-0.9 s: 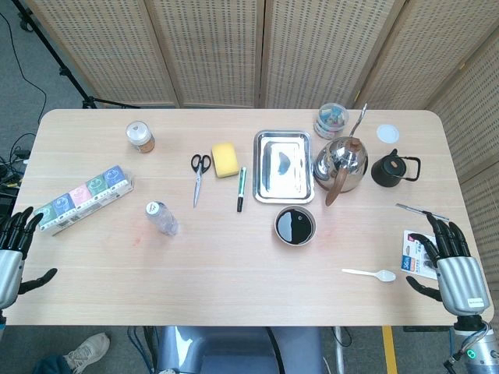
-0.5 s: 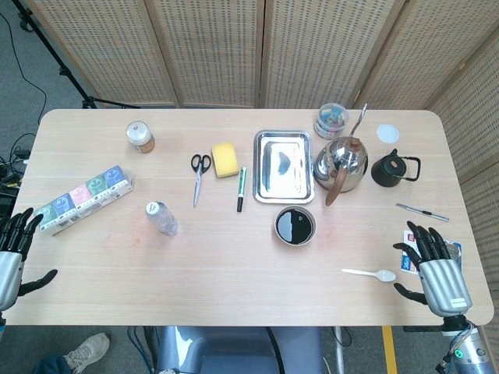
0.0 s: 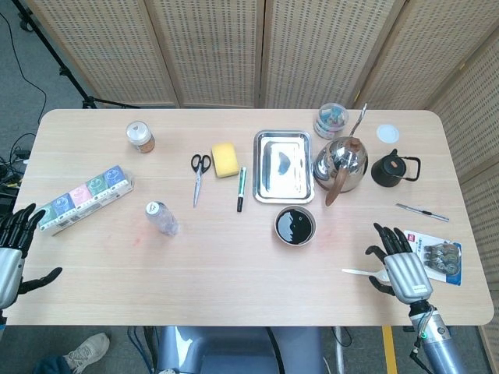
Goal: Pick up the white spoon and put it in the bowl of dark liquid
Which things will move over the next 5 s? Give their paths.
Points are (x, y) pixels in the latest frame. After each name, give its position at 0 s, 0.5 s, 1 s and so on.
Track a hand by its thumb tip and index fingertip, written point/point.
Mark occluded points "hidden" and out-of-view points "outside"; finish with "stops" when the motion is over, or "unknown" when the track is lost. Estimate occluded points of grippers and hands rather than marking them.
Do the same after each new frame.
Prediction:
white plastic spoon: (370, 274) (370, 274) (370, 274) (370, 274) (370, 274) (370, 274) (370, 271) (369, 269) (366, 259) (345, 234) (306, 221)
left robot hand: (62, 268)/(44, 210) (62, 261)/(43, 202) (60, 261)/(39, 202) (61, 262)/(42, 203) (62, 262)/(43, 203) (62, 262)/(42, 203) (60, 262)/(40, 203) (60, 262)/(39, 203) stops
right robot hand: (370, 277)/(366, 253) (360, 277)/(356, 259) (354, 279)/(350, 264) (352, 274)/(349, 266) (352, 274)/(349, 266) (352, 274)/(349, 267) (352, 273)/(350, 269) (351, 272)/(349, 268) (349, 264)/(348, 259) (328, 240)/(327, 235) (299, 233)/(293, 219)

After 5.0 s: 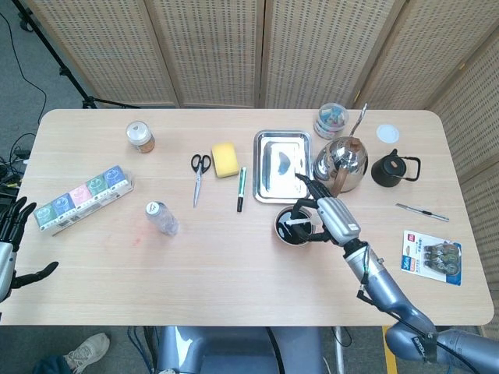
white plastic spoon: (306, 221) (286, 218) (278, 223) (278, 223) (282, 216) (296, 217) (288, 229) (290, 217) (292, 225) (292, 221) (294, 221)
right robot hand: (299, 233)/(293, 219) (281, 221)/(275, 213) (268, 224)/(267, 218) (268, 224)/(267, 217) (274, 216)/(273, 210) (289, 220)/(288, 212) (280, 230)/(278, 223) (283, 219)/(281, 211) (285, 227)/(283, 219) (285, 221)/(284, 213) (292, 226)/(290, 212)

